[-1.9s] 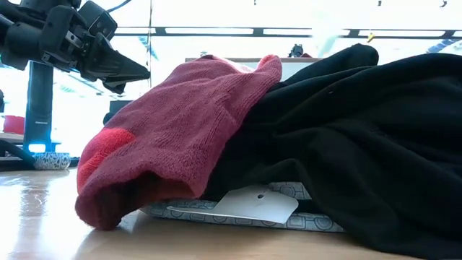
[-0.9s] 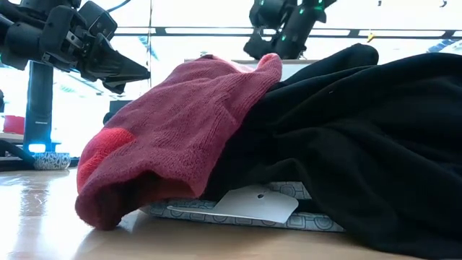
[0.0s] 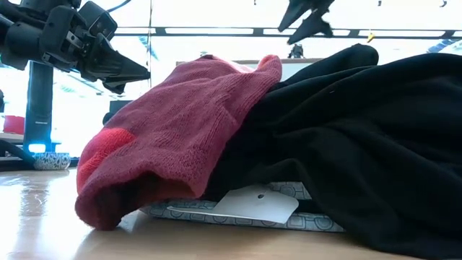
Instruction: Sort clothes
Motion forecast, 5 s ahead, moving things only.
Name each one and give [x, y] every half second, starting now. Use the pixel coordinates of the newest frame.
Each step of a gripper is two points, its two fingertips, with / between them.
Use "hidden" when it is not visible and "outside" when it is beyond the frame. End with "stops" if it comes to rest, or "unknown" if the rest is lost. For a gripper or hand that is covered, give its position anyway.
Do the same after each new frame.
robot's left gripper: [150, 74]/[147, 70] [150, 74]/[147, 70] [150, 74]/[147, 70] [152, 66]/[149, 61] [154, 53]/[151, 47] [151, 48]/[147, 41] [167, 51]/[162, 42] [210, 41]/[206, 25] [229, 46]/[228, 44] outside [225, 54]/[222, 30]
robot's right gripper: [279, 31]/[288, 43] [339, 12]/[341, 28] [298, 14]/[291, 39] [275, 18]/[270, 43] [310, 56]/[310, 71] [349, 95]/[351, 101] [364, 118]/[368, 121] [375, 122]/[378, 125] [375, 118]/[377, 123] stops

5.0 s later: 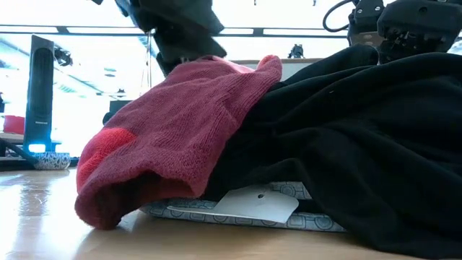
maroon and red sock: [173, 134] [152, 148] [204, 95] [227, 6] [244, 35] [234, 37] [225, 39] [224, 54] [226, 72] stops
black garment: [343, 148] [343, 148] [341, 144] [328, 101] [331, 148] stops
robot's left gripper: [225, 54]/[222, 30] [219, 85]/[215, 66] [246, 27]/[246, 27] outside outside outside outside [213, 26]/[215, 20] outside [203, 6]/outside [215, 29]/[214, 15]
robot's right gripper: [374, 118]/[376, 122] [374, 117]/[376, 122] [374, 118]/[376, 122] [372, 116]/[373, 121] [368, 112]/[369, 119] [368, 112]/[369, 118] [367, 112]/[367, 118] [368, 112]/[368, 118] [371, 114]/[371, 119] [413, 145]/[423, 149] [440, 173]/[441, 173]

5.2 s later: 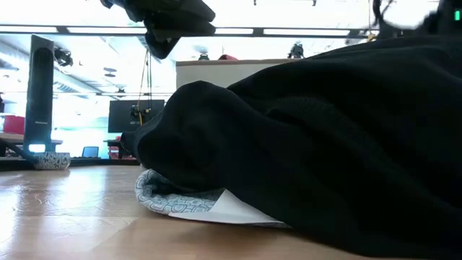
robot's left gripper: [215, 29]/[214, 16] [214, 41]/[214, 29] [214, 42]/[214, 31] [214, 42]/[214, 31] [214, 42]/[214, 31] [209, 50]/[209, 40] [207, 53]/[207, 43] stops
robot's right gripper: [434, 136]/[435, 136] [376, 40]/[376, 40] [353, 38]/[354, 40] [340, 32]/[342, 34] [333, 30]/[333, 31] [320, 39]/[320, 40] [359, 129]/[364, 131] [347, 117]/[347, 117] [368, 124]/[373, 125] [393, 151]/[402, 152] [393, 144]/[394, 144]

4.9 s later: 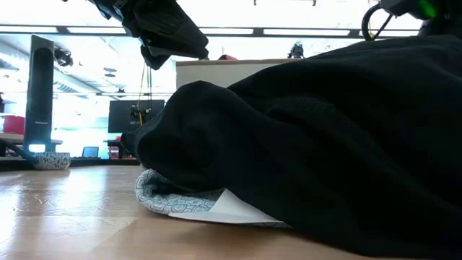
black garment: [331, 147] [331, 147] [331, 147] [331, 147] [331, 147] [331, 147] [331, 147] [331, 147] [331, 147] [331, 145] [333, 131]
white sock: hidden hidden [315, 30] [245, 29] [260, 69] hidden hidden hidden hidden hidden hidden
robot's left gripper: [207, 53]/[207, 43] [207, 53]/[207, 43] [209, 58]/[209, 50] [191, 93]/[190, 87] [191, 92]/[190, 87] [190, 92]/[189, 86] [190, 92]/[189, 86] [197, 66]/[195, 56] [201, 52]/[198, 40] [229, 97]/[230, 87] [276, 54]/[276, 54]
robot's right gripper: [395, 150]/[395, 150] [386, 111]/[386, 111] [312, 19]/[312, 19] outside [261, 52]/[262, 52] [254, 121]/[263, 122] [261, 97]/[273, 100] [282, 39]/[291, 44] [321, 24]/[331, 28] [377, 59]/[388, 68] [378, 65]/[389, 75]

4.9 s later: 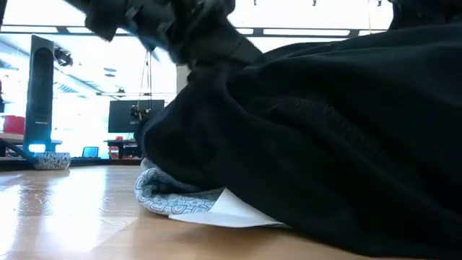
black garment: [331, 139] [345, 101] [334, 73] [285, 62] [235, 51] hidden hidden hidden hidden hidden hidden
light blue patterned garment: [314, 176] [316, 169] [318, 164] [319, 162] stops
robot's left gripper: [269, 65]/[269, 64] [297, 6]/[297, 6] outside outside outside [261, 62]/[261, 62] [253, 115]/[256, 112] [251, 113]/[256, 109] [244, 133]/[249, 130] [247, 132]/[252, 129] [246, 122]/[251, 119]

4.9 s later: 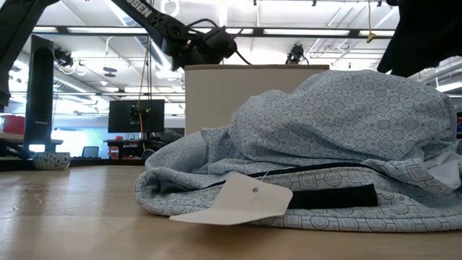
light blue patterned garment: [321, 160] [321, 160] [321, 160] [321, 160] [321, 160] [321, 160] [298, 161] [273, 143] [241, 69] [249, 33] hidden
robot's left gripper: [247, 128]/[252, 125] [244, 91]/[248, 87] [234, 54]/[238, 48] [208, 17]/[210, 9] outside outside [120, 59]/[115, 49] [116, 103]/[115, 98] [109, 125]/[107, 118] [112, 129]/[110, 121] [114, 130]/[111, 123]
robot's right gripper: [386, 69]/[395, 79] [390, 69]/[399, 81] [403, 62]/[411, 81] [387, 24]/[397, 57] [341, 9]/[349, 42] [310, 30]/[311, 56] [311, 148]/[310, 151] [242, 13]/[242, 14] outside outside outside

